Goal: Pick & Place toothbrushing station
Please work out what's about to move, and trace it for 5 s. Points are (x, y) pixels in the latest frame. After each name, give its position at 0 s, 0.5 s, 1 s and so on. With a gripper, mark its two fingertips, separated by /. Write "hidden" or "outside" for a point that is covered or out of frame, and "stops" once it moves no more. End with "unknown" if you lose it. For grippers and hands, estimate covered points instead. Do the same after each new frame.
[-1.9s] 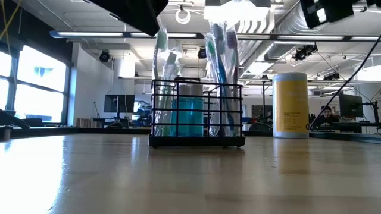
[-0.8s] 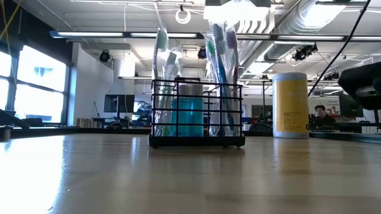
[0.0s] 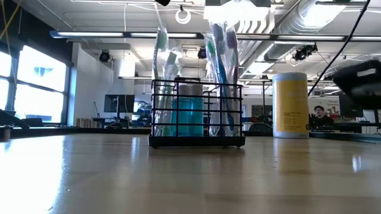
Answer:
wrapped green toothbrush with gray head: hidden hidden hidden (252, 5) (256, 5) (245, 8) (183, 10) (157, 29) (157, 47) (156, 57) (155, 67)
robot's left gripper: outside outside outside outside outside outside outside (159, 16)/(159, 15) (156, 51)/(156, 51) (157, 64)/(157, 63) (158, 69)/(158, 69)

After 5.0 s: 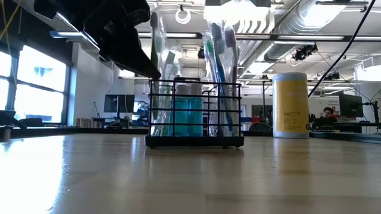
wrapped green toothbrush with gray head: (155, 67) (158, 74) (159, 77) (163, 81) (166, 84) stops
robot's left gripper: (158, 69)/(158, 69) (160, 76)/(160, 75) (160, 79)/(161, 75) (155, 74)/(155, 68) (153, 54)/(148, 44) (126, 12)/(120, 3) (97, 14)/(92, 7) (95, 34)/(95, 34) (91, 50)/(91, 50) (86, 53)/(86, 53) (85, 48)/(85, 48)
robot's right gripper: outside outside outside outside outside outside outside (301, 22)/(301, 23) (303, 35)/(303, 35) (303, 40)/(303, 40) (301, 52)/(301, 52)

